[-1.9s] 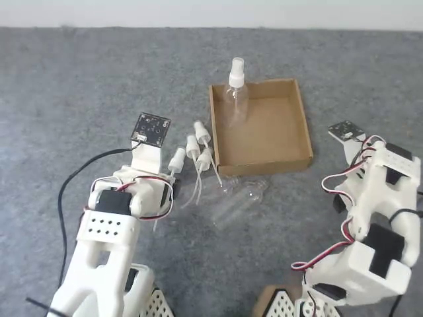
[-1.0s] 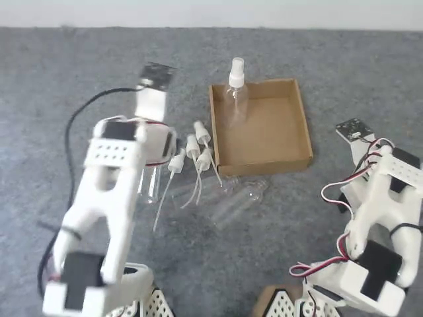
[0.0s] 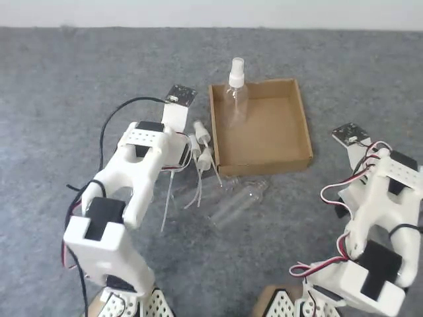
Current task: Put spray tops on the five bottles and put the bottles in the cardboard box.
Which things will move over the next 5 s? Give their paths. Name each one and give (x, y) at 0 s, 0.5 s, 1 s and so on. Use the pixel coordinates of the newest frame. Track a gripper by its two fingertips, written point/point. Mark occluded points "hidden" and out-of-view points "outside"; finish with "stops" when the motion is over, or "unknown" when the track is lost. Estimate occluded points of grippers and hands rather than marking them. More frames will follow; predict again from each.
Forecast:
white spray top with tube: (172, 176) (158, 153) (143, 131) (112, 129) (92, 127) (107, 121) (134, 129) (163, 141) (169, 151) (176, 162) (179, 166)
clear plastic bottle: hidden hidden hidden hidden (187, 197) (181, 196) (182, 192) (184, 187) stops
left gripper: (169, 156)/(180, 158) (152, 132)/(168, 133) (136, 107)/(156, 108) (97, 99)/(123, 97) (71, 102)/(100, 95) (86, 97)/(114, 90) (116, 104)/(141, 100) (148, 115)/(169, 114) (150, 110)/(165, 110) (152, 106)/(160, 106) (160, 112)/(165, 112)
right gripper: (339, 212)/(359, 200) (333, 190)/(354, 178) (328, 167)/(350, 156) (250, 163)/(270, 147) (183, 205)/(202, 176) (163, 209)/(179, 176) (164, 200)/(181, 169) (167, 191)/(188, 162) (167, 188)/(188, 161) stops

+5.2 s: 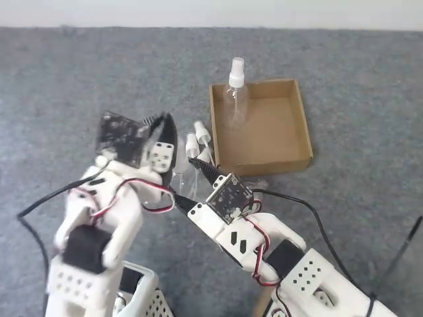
white spray top with tube: (179, 166) (178, 166) (192, 156) (209, 141) (213, 109) (214, 97) (213, 104) (211, 115) (241, 97) (271, 80) (293, 66)
clear plastic bottle: (183, 188) (184, 188) (195, 179) (211, 165) (213, 142) (214, 135) (212, 139) (210, 145) (238, 126) (266, 107) (286, 92)
left gripper: (163, 113)/(169, 113) (171, 121)/(176, 122) (153, 120)/(159, 120) (157, 138)/(176, 140) (163, 139)/(183, 142) (175, 147)/(203, 158) (182, 150)/(218, 172) (184, 148)/(223, 180) (174, 144)/(200, 165) (163, 140)/(177, 150) (154, 137)/(158, 138)
right gripper: (168, 186)/(188, 158) (169, 188)/(188, 161) (178, 174)/(201, 151) (193, 160)/(220, 139) (194, 131)/(224, 114) (195, 121)/(226, 105) (192, 129)/(225, 112) (187, 140)/(222, 120) (217, 118)/(251, 104) (247, 96)/(279, 87) (270, 80)/(300, 76)

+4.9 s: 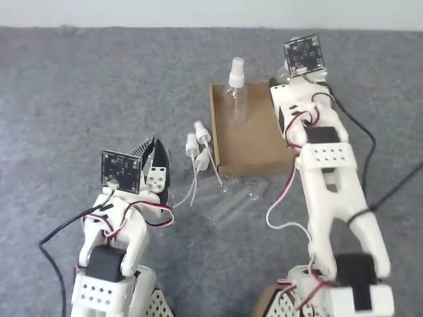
white spray top with tube: (295, 66) (287, 70) (285, 72) (287, 71) (289, 71) (290, 71) (290, 72) (290, 73) hidden hidden (290, 73)
right gripper: (272, 78)/(302, 74) (266, 82)/(296, 78) (264, 82)/(295, 78) (266, 81)/(298, 77) (270, 80)/(302, 76) (270, 79)/(304, 75) (270, 80)/(313, 73) (271, 71)/(317, 61) (266, 74)/(313, 62) (254, 98)/(299, 82) (233, 162)/(271, 144)

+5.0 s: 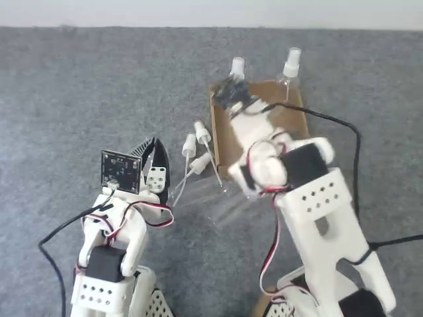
white spray top with tube: (187, 160) (187, 160) (187, 160) (187, 160) (187, 160) (187, 160) (187, 160) (187, 160) (181, 161) (173, 163) (176, 160)
clear plastic bottle: (237, 205) (237, 205) (237, 205) (244, 205) hidden hidden hidden (374, 197) stops
left gripper: (154, 137)/(158, 138) (154, 137)/(158, 138) (154, 137)/(158, 138) (154, 137)/(158, 138) (154, 137)/(158, 138) (153, 137)/(157, 138) (151, 144)/(166, 147) (159, 144)/(180, 148) (170, 139)/(190, 143) (167, 132)/(185, 135) (173, 118)/(194, 121)
right gripper: (233, 162)/(271, 144) (229, 197)/(264, 186) (227, 199)/(261, 196) (233, 205)/(259, 204) (256, 208)/(277, 205) (305, 205)/(326, 200) (342, 210)/(363, 203) (364, 214)/(385, 205) stops

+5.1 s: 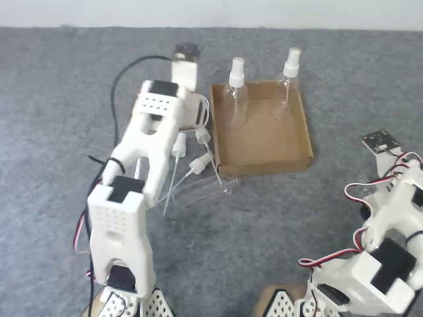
white spray top with tube: (176, 160) (176, 160) (169, 160) (169, 160) (166, 157) (164, 164) (159, 148) (153, 145) (147, 178) (147, 187) (147, 188)
white spray top with tube: (206, 144) (191, 149) (180, 147) (180, 147) (179, 147) (187, 149) stops
left gripper: (181, 122)/(201, 125) (183, 129)/(198, 133) (171, 135)/(185, 141) (156, 126)/(174, 130) (156, 135)/(171, 138) (164, 141)/(176, 144) (160, 125)/(172, 129) (152, 124)/(165, 127) (144, 155)/(159, 158) (144, 164)/(158, 167) (144, 166)/(159, 168)
right gripper: (364, 214)/(385, 205) (365, 214)/(385, 205) (365, 214)/(385, 205) (365, 214)/(385, 205) (365, 214)/(385, 205) (365, 214)/(385, 205) (365, 214)/(385, 205) (366, 212)/(387, 202) (367, 206)/(392, 194) (363, 200)/(389, 188) (358, 197)/(383, 185)

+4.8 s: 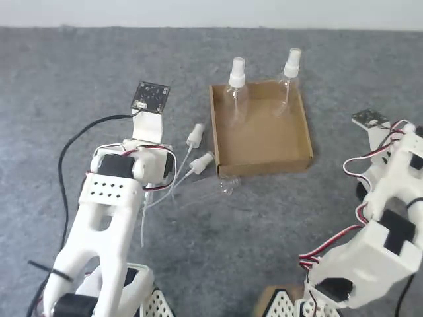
white spray top with tube: (147, 188) (147, 188) (147, 185) (138, 164) (113, 126) (96, 111) (132, 112) (141, 107) (145, 122) (149, 136) (167, 146)
clear plastic bottle: hidden hidden hidden hidden hidden (186, 194) (185, 193) (188, 195) (185, 195) (183, 194) (177, 189)
left gripper: (144, 166)/(159, 168) (144, 166)/(159, 168) (143, 162)/(158, 165) (132, 139)/(149, 141) (100, 99)/(123, 95) (75, 83)/(103, 75) (113, 84)/(137, 80) (124, 79)/(149, 74) (130, 96)/(153, 91) (135, 113)/(157, 109) (155, 120)/(176, 120)
right gripper: (359, 197)/(386, 184) (356, 198)/(379, 186) (353, 189)/(374, 177) (322, 163)/(343, 149) (221, 175)/(241, 156) (167, 201)/(186, 176) (167, 199)/(187, 173) (169, 201)/(189, 174) (167, 200)/(187, 173) (165, 199)/(186, 172) (159, 196)/(180, 166)

